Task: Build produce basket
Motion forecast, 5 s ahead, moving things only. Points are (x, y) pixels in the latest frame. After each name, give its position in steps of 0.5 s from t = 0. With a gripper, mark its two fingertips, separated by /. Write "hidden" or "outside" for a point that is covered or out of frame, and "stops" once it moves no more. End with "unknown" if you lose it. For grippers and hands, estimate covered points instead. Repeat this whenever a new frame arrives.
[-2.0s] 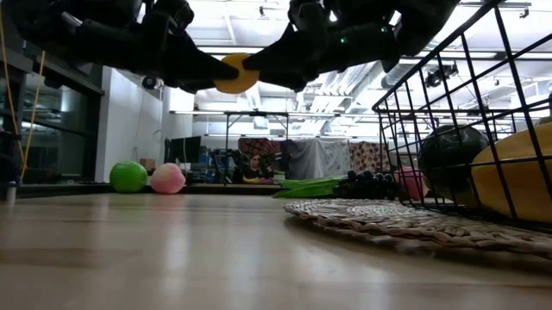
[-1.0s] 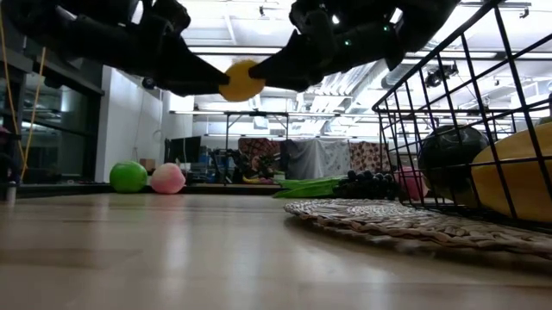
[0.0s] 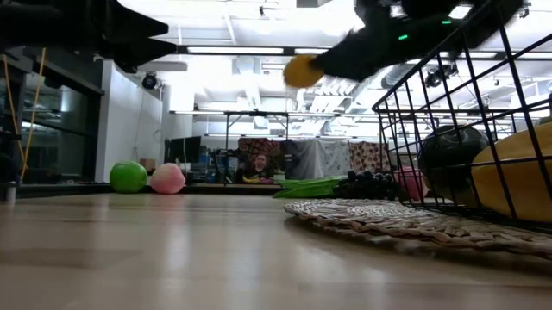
yellow lemon: (304, 71) (343, 35) (350, 28) (423, 1) hidden hidden hidden hidden hidden hidden hidden
robot's left gripper: (178, 32)/(169, 15) (178, 27)/(168, 8) (178, 27)/(168, 9) (178, 27)/(168, 9) (178, 27)/(168, 8) (178, 27)/(168, 9) (178, 27)/(168, 9) (178, 27)/(168, 9) (178, 23)/(168, 4) stops
robot's right gripper: (310, 63)/(311, 69) (360, 22)/(355, 33) (360, 22)/(356, 32) outside outside outside outside outside (428, 24)/(427, 53) (350, 32)/(345, 59) (343, 47)/(339, 67)

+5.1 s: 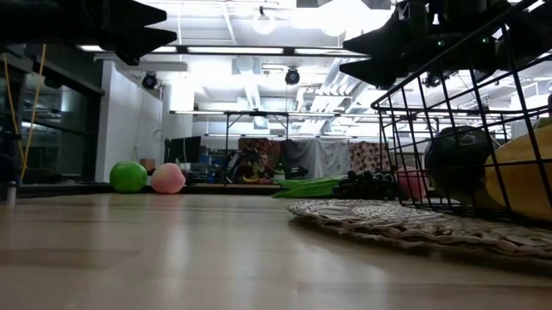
pink peach: (167, 178) (167, 178) (167, 178) (167, 178) (167, 178) (167, 178) (167, 178) (171, 172) (194, 122) (201, 54) (190, 43)
robot's left gripper: (178, 21)/(168, 2) (178, 21)/(168, 4) (178, 58)/(184, 49) (170, 107)/(188, 113) (176, 135)/(192, 145) (163, 152)/(183, 161) (161, 160)/(182, 168) (160, 159)/(177, 165) (197, 105)/(210, 98) (198, 40)/(191, 16) (192, 35)/(181, 10)

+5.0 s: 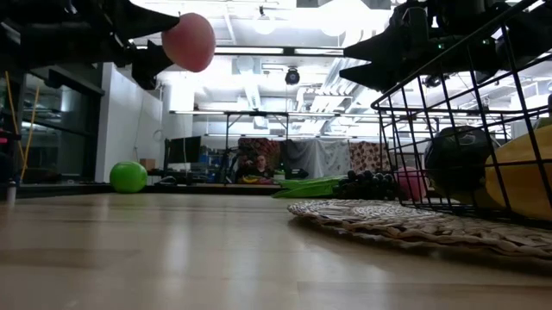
pink peach: (189, 42) (190, 45) (202, 54) (219, 64) (230, 69) (266, 60) (303, 52) (340, 35) (348, 26) (376, 23) (448, 14)
robot's left gripper: (192, 35)/(181, 10) (192, 35)/(182, 12) (204, 46)/(198, 24) (222, 55)/(219, 36) (231, 57)/(228, 38) (231, 59)/(228, 37) (209, 51)/(202, 30) (188, 34)/(178, 14) (185, 28)/(175, 5) stops
robot's right gripper: (343, 53)/(339, 73) (343, 53)/(339, 74) (274, 58)/(275, 76) (232, 55)/(236, 71) (231, 48)/(235, 66) (232, 55)/(235, 69) (267, 73)/(269, 81) (351, 12)/(345, 32) (354, 7)/(347, 27) (354, 7)/(347, 27) outside/(342, 21)

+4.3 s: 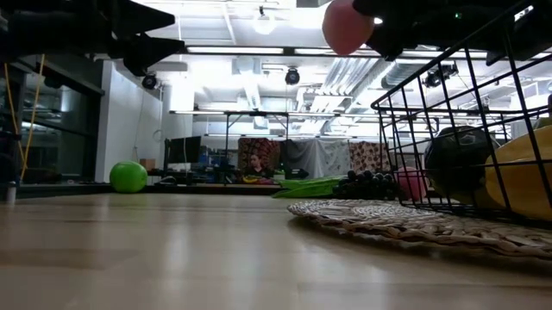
pink peach: (348, 26) (419, 18) (491, 9) (549, 10) (550, 46) (550, 82) (550, 91) stops
robot's right gripper: (354, 7)/(347, 27) (353, 0)/(345, 27) outside/(429, 23) outside outside outside outside (419, 36)/(411, 74) (364, 22)/(351, 50) (346, 37)/(336, 62) (338, 50)/(336, 73)

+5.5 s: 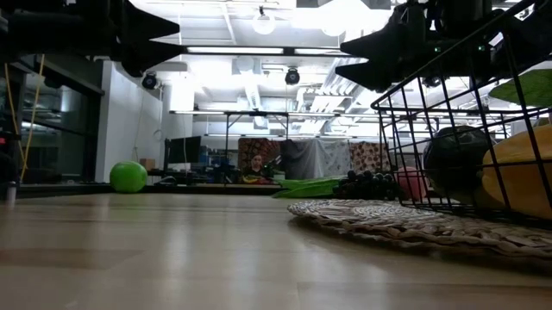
robot's left gripper: (185, 34)/(181, 15) (187, 42)/(184, 24) (157, 91)/(178, 86) (121, 129)/(149, 135) (121, 133)/(149, 139) (118, 139)/(147, 141) (108, 155)/(137, 150) (106, 166)/(135, 162) (106, 168)/(118, 166) (120, 174)/(128, 173) (160, 131)/(160, 131)

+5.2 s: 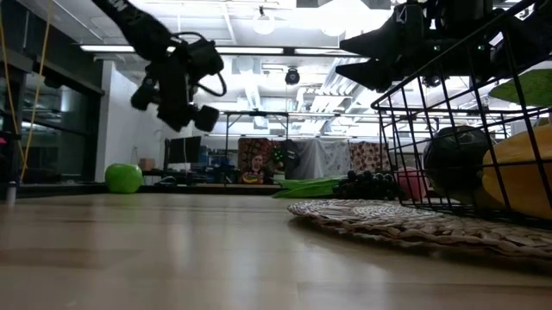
green apple: (123, 178) (123, 178) (123, 178) (123, 178) (117, 178) (103, 176) (94, 175) hidden hidden hidden (4, 164)
robot's left gripper: (179, 119)/(179, 119) (158, 134)/(158, 134) (146, 145)/(146, 145) (129, 144)/(129, 144) (127, 146)/(127, 146) (125, 153)/(125, 153) (142, 160)/(142, 160) (193, 108)/(193, 108) (192, 101)/(192, 101) (187, 107)/(187, 107) (196, 94)/(196, 94)

